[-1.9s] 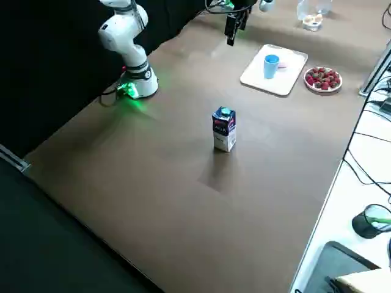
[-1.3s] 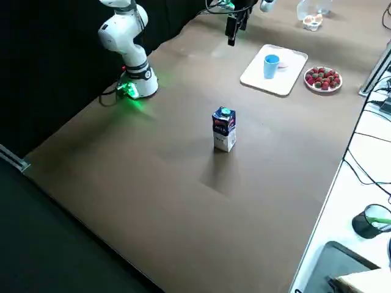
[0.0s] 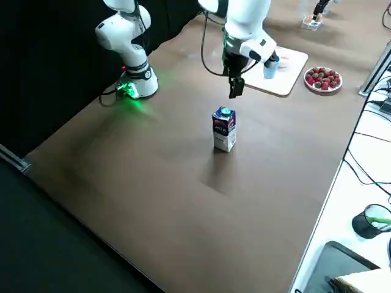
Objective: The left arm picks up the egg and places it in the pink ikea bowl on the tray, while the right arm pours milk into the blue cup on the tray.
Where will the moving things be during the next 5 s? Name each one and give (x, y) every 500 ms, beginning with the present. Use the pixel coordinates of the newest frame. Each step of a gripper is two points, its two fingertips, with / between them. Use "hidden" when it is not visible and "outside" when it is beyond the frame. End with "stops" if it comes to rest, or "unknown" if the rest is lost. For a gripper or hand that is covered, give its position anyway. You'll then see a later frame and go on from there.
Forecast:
light brown egg: (318, 18) (318, 18) (318, 18) (318, 18) (318, 18) (321, 15) (324, 10) (320, 8) (294, 21) (288, 35) (285, 49)
left gripper: (232, 98)/(239, 94) (229, 117)/(228, 111) (225, 137)/(217, 128) (227, 145)/(214, 134) (230, 151)/(214, 140) (232, 153)/(213, 142) (232, 148)/(213, 139) (233, 140)/(213, 132) (232, 134)/(216, 129) (234, 131)/(219, 126) (237, 129)/(222, 123)
right gripper: (313, 20)/(320, 13) (314, 21)/(320, 13) (315, 22)/(320, 14) (315, 22)/(320, 14) (316, 21)/(320, 15) (319, 18)/(322, 12) (323, 12)/(326, 7) (320, 10)/(321, 5) (293, 23)/(295, 18) (287, 37)/(289, 31) (283, 50)/(286, 45)

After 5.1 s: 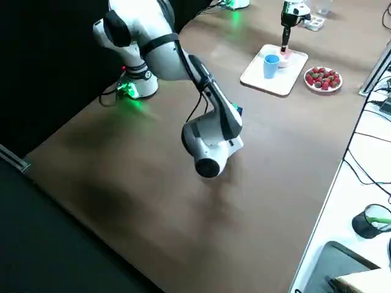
blue and white milk carton: (230, 125) (238, 102) (246, 79) (254, 57) (254, 55) (254, 52) (254, 51) (253, 57) (253, 62) (252, 65) hidden
left gripper: (237, 128)/(222, 123) (245, 106)/(232, 99) (252, 83)/(241, 74) (260, 61)/(250, 52) (259, 58)/(249, 48) (258, 54)/(249, 45) (258, 53)/(249, 44) (258, 59)/(248, 50) (257, 65)/(248, 55) (256, 73)/(245, 64) (251, 87)/(239, 79)

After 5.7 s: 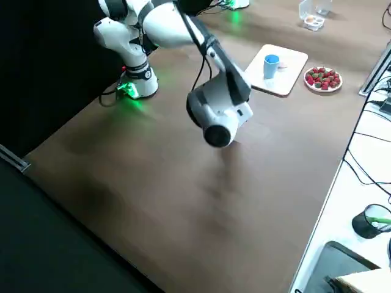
left gripper: (244, 107)/(230, 101) (242, 113)/(228, 107) (240, 118)/(226, 113) (239, 124)/(225, 119) (240, 128)/(223, 121) (240, 132)/(221, 124) (239, 139)/(218, 129) (239, 140)/(220, 130) (251, 121)/(232, 112) (260, 101)/(244, 87) (267, 80)/(254, 61)

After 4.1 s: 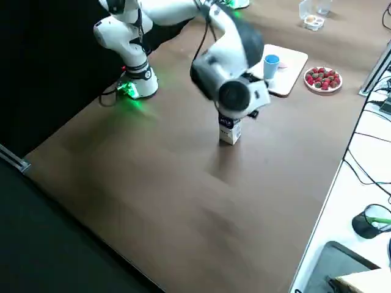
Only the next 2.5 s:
left gripper: (254, 116)/(236, 107) (262, 95)/(247, 80) (269, 74)/(257, 54) (259, 63)/(256, 43) (248, 51)/(254, 32) (241, 43)/(254, 25)

